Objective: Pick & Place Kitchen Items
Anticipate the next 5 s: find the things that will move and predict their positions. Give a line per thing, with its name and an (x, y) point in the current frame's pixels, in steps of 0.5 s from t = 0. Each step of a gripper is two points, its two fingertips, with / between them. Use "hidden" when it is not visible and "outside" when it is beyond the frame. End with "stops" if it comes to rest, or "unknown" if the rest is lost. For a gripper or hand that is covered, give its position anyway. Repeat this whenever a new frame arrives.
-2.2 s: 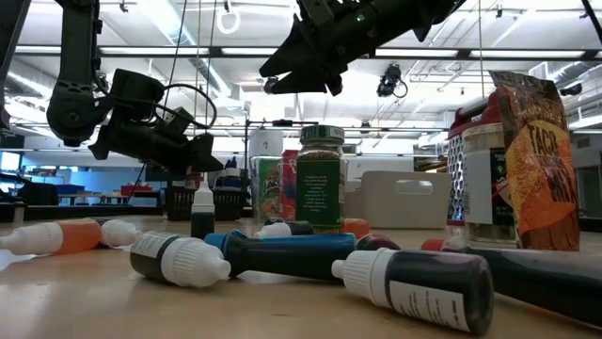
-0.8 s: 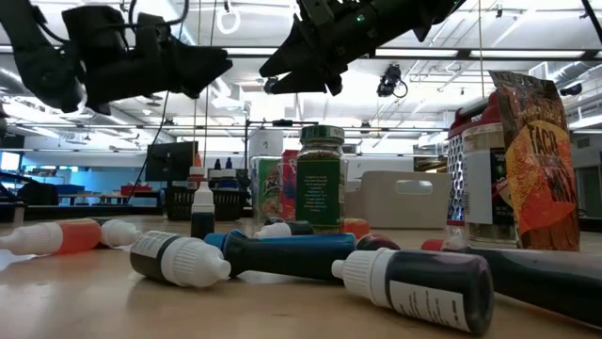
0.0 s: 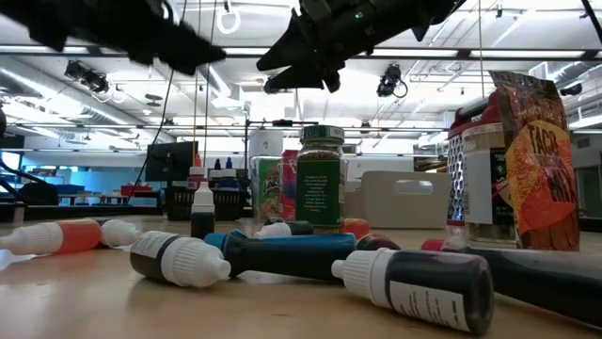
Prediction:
purple dropper bottle with white cap: (113, 233) (113, 233) (113, 233) (113, 233) (113, 233) (119, 232) (125, 231) (153, 226) (160, 190) (164, 149) (174, 173)
robot's left gripper: (225, 55)/(210, 45) outside outside (201, 56)/(181, 41) (143, 109)/(110, 87) (140, 204)/(104, 197) (145, 234)/(111, 234) (148, 236)/(135, 237) (157, 192)/(149, 195) (159, 150)/(160, 152) (168, 175)/(172, 176)
robot's right gripper: (258, 67)/(269, 84) (257, 65)/(268, 83) (257, 65)/(268, 83) (257, 65)/(268, 83) (257, 64)/(268, 82) (251, 49)/(263, 69) (250, 42)/(265, 62) (252, 47)/(267, 67) stops

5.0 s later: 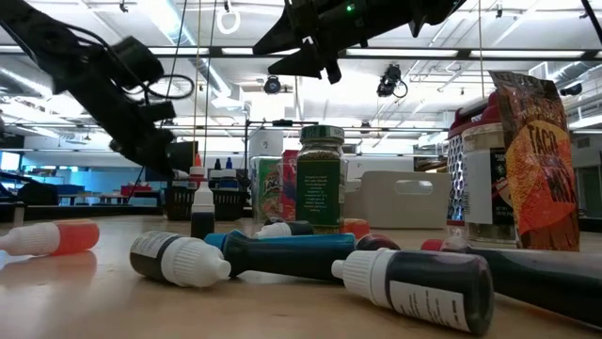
purple dropper bottle with white cap: (174, 173) (182, 191) hidden hidden hidden hidden hidden hidden hidden hidden hidden
black dropper bottle with white cap: (202, 213) (202, 213) (202, 213) (202, 213) (202, 213) (202, 213) (203, 212) (207, 208) (211, 203) (211, 196) (195, 178)
robot's left gripper: (168, 175)/(172, 176) (172, 185)/(180, 187) (185, 137)/(192, 134) (197, 86)/(192, 72) (194, 72)/(183, 54) (202, 69)/(180, 48) (216, 109)/(195, 87) (238, 148)/(218, 131) (223, 200)/(207, 195) (218, 200)/(212, 199) (234, 169)/(234, 168)
robot's right gripper: (253, 51)/(268, 70) (256, 59)/(271, 76) (255, 53)/(262, 76) outside/(253, 26) outside outside/(300, 39) outside/(300, 39) (318, 17)/(308, 54) (320, 20)/(309, 57) (317, 16)/(307, 53) (317, 16)/(307, 53)

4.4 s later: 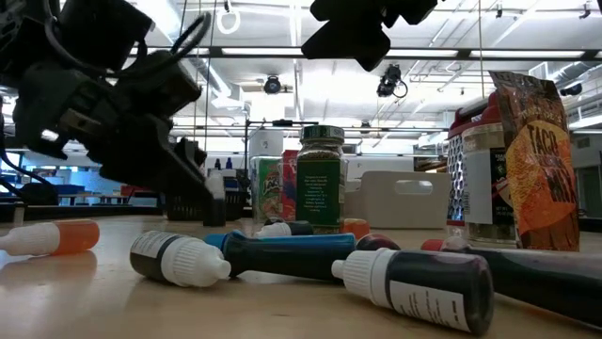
black dropper bottle with white cap: (214, 200) (198, 181) (182, 163) hidden hidden hidden hidden hidden hidden hidden hidden
dark green dropper bottle with white cap: (286, 232) (286, 232) (286, 232) (286, 232) (286, 232) (285, 232) (281, 232) (277, 232) (257, 167) (236, 102) (223, 90)
purple dropper bottle with white cap: (274, 227) (274, 227) (274, 227) (274, 227) (274, 227) (260, 227) (225, 226) (191, 226) (188, 226) stops
spice jar with green label and lid: (321, 181) (321, 181) (321, 181) (321, 181) (321, 181) (313, 181) (293, 182) (273, 183) stops
robot's left gripper: (216, 203)/(209, 201) (237, 177)/(236, 175) (187, 144)/(189, 144) (175, 166)/(175, 166) (208, 109)/(207, 107) (184, 89)/(178, 80) (192, 93)/(187, 86) (192, 94)/(187, 87) (192, 94)/(187, 86) (196, 88)/(188, 80) (206, 78)/(192, 67)
robot's right gripper: (318, 16)/(307, 53) (317, 16)/(307, 53) (316, 14)/(306, 52) (315, 13)/(305, 51) (310, 5)/(301, 45) (293, 70)/(282, 94) (289, 220)/(284, 215) (296, 247)/(288, 238) (288, 243)/(286, 240) (235, 103)/(238, 103) (225, 95)/(230, 97)

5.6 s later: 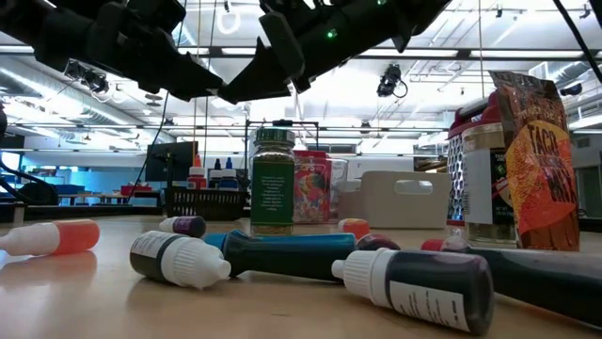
dark green dropper bottle with white cap: (222, 90) (222, 90) (211, 115) (177, 152) hidden hidden hidden hidden hidden hidden hidden
purple dropper bottle with white cap: (183, 226) (183, 226) (183, 226) (183, 226) (183, 226) (183, 226) (183, 226) (183, 226) (183, 226) (189, 226) (198, 225)
robot's left gripper: (228, 89)/(220, 83) (228, 90)/(224, 88) (216, 109)/(216, 108) (168, 151)/(172, 151) (173, 174)/(178, 176) (173, 185)/(183, 188) (184, 141)/(192, 138) (191, 105)/(179, 90) (202, 132)/(181, 119) (196, 220)/(173, 219) (201, 229)/(180, 232)
robot's right gripper: (223, 95)/(228, 96) (223, 94)/(228, 97) (244, 128)/(255, 127) (240, 125)/(253, 125) (239, 122)/(251, 122) (236, 121)/(247, 122) (231, 113)/(244, 117) (269, 81)/(280, 93) (342, 146)/(355, 150) (348, 194)/(365, 198) (346, 205)/(364, 212)

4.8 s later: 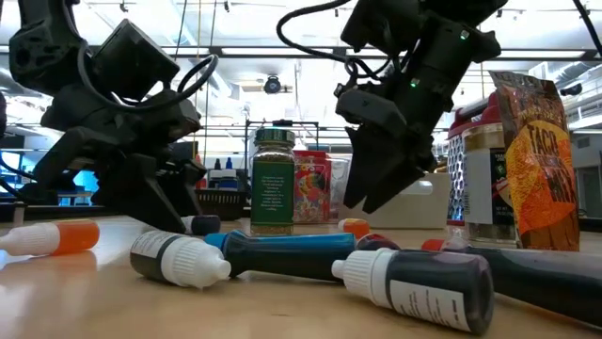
purple dropper bottle with white cap: (198, 225) (199, 225) (186, 188) (176, 175) (173, 188) hidden hidden hidden hidden hidden hidden
orange-red dropper bottle with white cap: (354, 229) (354, 229) (354, 229) (354, 229) (354, 229) (355, 229) (359, 228) (356, 219) (325, 173) (294, 128) (251, 70)
robot's left gripper: (199, 233)/(177, 235) (201, 230)/(195, 231) (206, 183)/(204, 186) (174, 163)/(176, 165) (177, 193)/(180, 195) (173, 184)/(179, 189) (178, 129)/(185, 129) (189, 89)/(189, 81) (189, 71)/(184, 58) (185, 62)/(176, 46) (194, 20)/(172, 3)
robot's right gripper: (348, 206)/(366, 212) (345, 205)/(363, 211) (342, 203)/(360, 209) (329, 194)/(347, 202) (329, 194)/(346, 201) (329, 192)/(346, 201) (341, 211)/(361, 216) (352, 235)/(365, 234) (352, 232)/(358, 233) (303, 150)/(308, 160) (247, 67)/(250, 81)

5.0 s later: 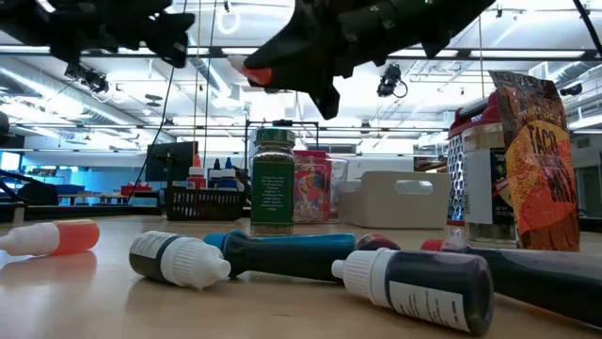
orange-red dropper bottle with white cap: (251, 70) (251, 71) (247, 64) (247, 65) (247, 68) (239, 84) (209, 121) (175, 165) (179, 191) hidden hidden
robot's left gripper: (194, 20)/(172, 3) (239, 53)/(220, 43) (247, 52)/(227, 42) (246, 53)/(237, 48) (247, 56)/(239, 52) (248, 64)/(244, 60) (204, 113)/(206, 112) (172, 160)/(177, 161) (179, 185)/(185, 187) (182, 175)/(190, 177) (210, 110)/(210, 101)
robot's right gripper: (247, 67)/(250, 81) (248, 68)/(250, 82) (244, 59)/(246, 73) (244, 59)/(245, 72) (244, 59)/(245, 74) (247, 82)/(256, 102) (253, 96)/(262, 115) (257, 102)/(262, 115) stops

